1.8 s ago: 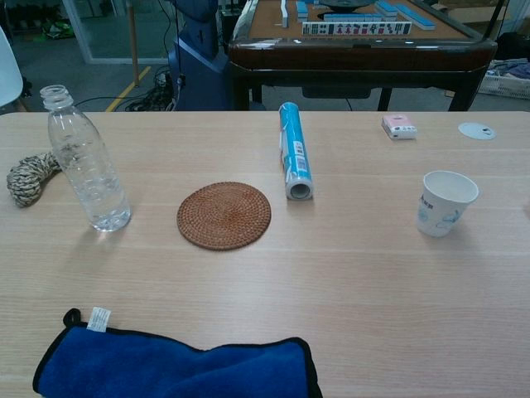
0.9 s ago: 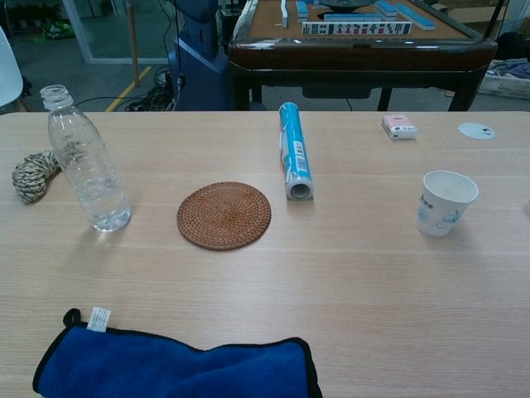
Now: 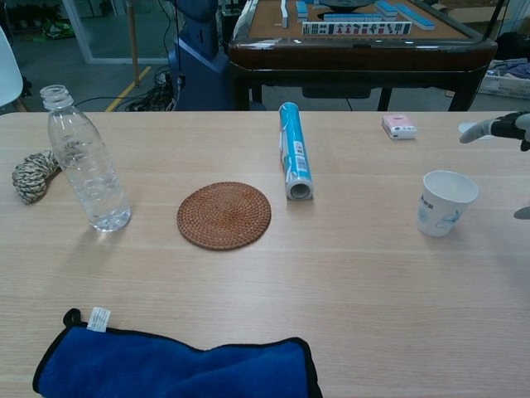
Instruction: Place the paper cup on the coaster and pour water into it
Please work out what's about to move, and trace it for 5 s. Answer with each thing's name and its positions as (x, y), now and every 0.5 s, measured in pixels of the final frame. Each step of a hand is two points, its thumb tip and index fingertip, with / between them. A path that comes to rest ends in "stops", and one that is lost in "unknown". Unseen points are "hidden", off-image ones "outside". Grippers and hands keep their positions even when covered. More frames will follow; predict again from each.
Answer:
white paper cup: (446, 203) (446, 203) (446, 203) (444, 203) (439, 197) (396, 172) (334, 165) (289, 169) (259, 181) (234, 188) (225, 189)
right robot hand: (515, 215)/(461, 140) (473, 220)/(424, 153) (460, 225)/(417, 170) (448, 222)/(417, 183) (439, 213)/(417, 180) (394, 187)/(373, 156) (331, 179)/(309, 148) (287, 184)/(264, 153) (257, 195)/(235, 163) (234, 203)/(211, 172) (229, 202)/(193, 155)

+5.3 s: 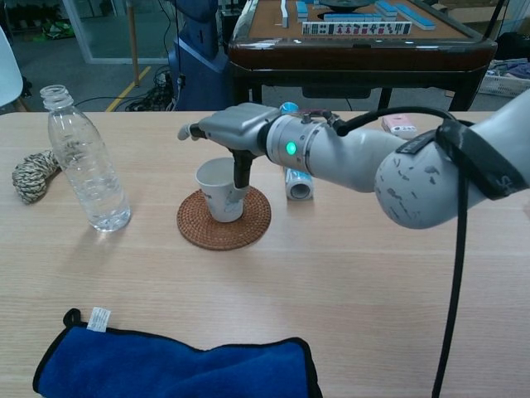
left robot hand: outside outside outside outside outside outside (8, 167)/(12, 95) (37, 175)/(42, 113) (68, 181)/(71, 131) (89, 187)/(93, 143) (103, 194)/(107, 156)
right robot hand: (229, 200)/(181, 138) (252, 190)/(197, 122) (349, 184)/(285, 105) (487, 190)/(432, 101) outside outside outside outside outside outside outside

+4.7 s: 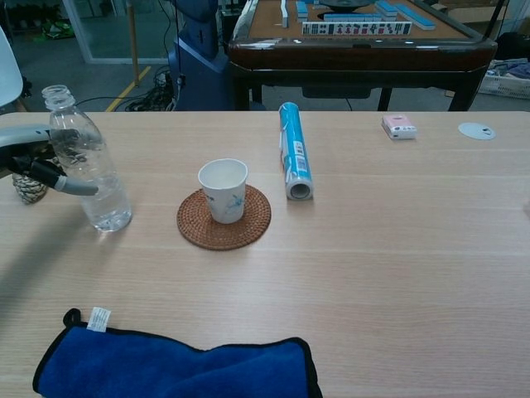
clear plastic water bottle: (89, 163) (93, 165) (91, 164) (90, 159) (86, 138) (82, 134) (88, 138) (95, 145) (110, 145) (130, 145) (136, 142)
left robot hand: (96, 190)/(100, 148) (107, 197)/(112, 161) (110, 194)/(111, 165) (111, 189)/(108, 164) (107, 175)/(99, 143) (95, 171)/(91, 140) (96, 174)/(92, 142) (100, 180)/(97, 144) (111, 178)/(109, 144) (127, 177)/(125, 143) (129, 173)/(128, 140)

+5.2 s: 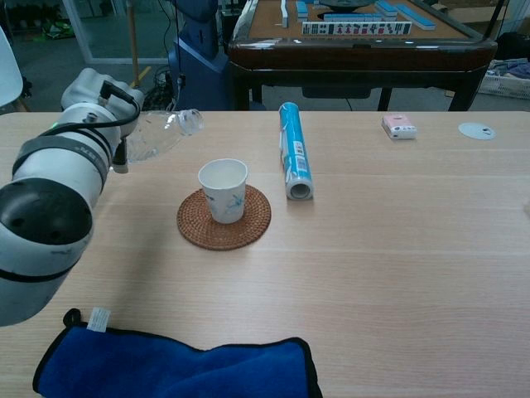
clear plastic water bottle: (134, 141) (132, 140) (130, 141) (128, 144) (125, 145) (125, 143) (127, 138) (128, 134) (125, 131) stops
left robot hand: (126, 172)/(127, 139) (122, 172)/(124, 138) (118, 172)/(123, 139) (113, 176)/(120, 143) (109, 176)/(118, 143) (108, 173)/(118, 141) (108, 168)/(119, 136) (108, 164)/(120, 133) (105, 160)/(117, 129) stops

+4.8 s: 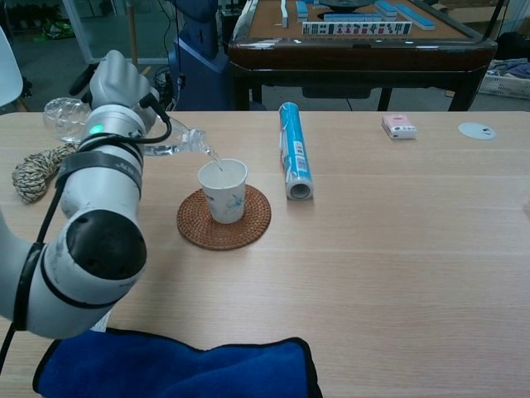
clear plastic water bottle: (122, 128) (120, 131) (123, 136) (133, 143) (133, 143) (120, 136) (105, 136) (92, 140) (83, 148) (79, 155) (79, 159)
left robot hand: (102, 157)/(114, 125) (101, 160)/(112, 129) (106, 166)/(116, 134) (119, 174)/(126, 141) (128, 175)/(127, 142) (127, 172)/(118, 139) (122, 174)/(110, 146) (114, 174)/(100, 151) (108, 179)/(92, 158) (105, 185)/(89, 165) (104, 188)/(88, 169)

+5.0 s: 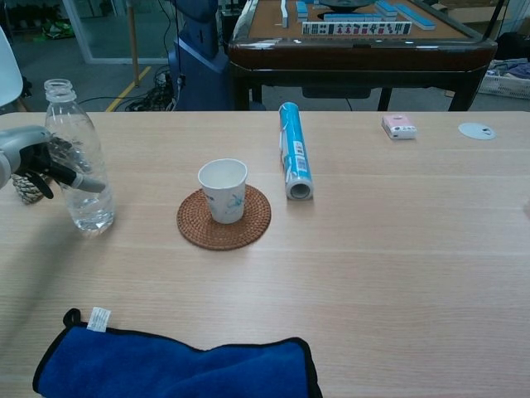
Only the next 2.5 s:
left robot hand: (104, 188)/(88, 169) (104, 191)/(93, 168) (103, 191)/(93, 155) (99, 195)/(91, 148) (72, 201)/(69, 144) (8, 192)/(7, 118)

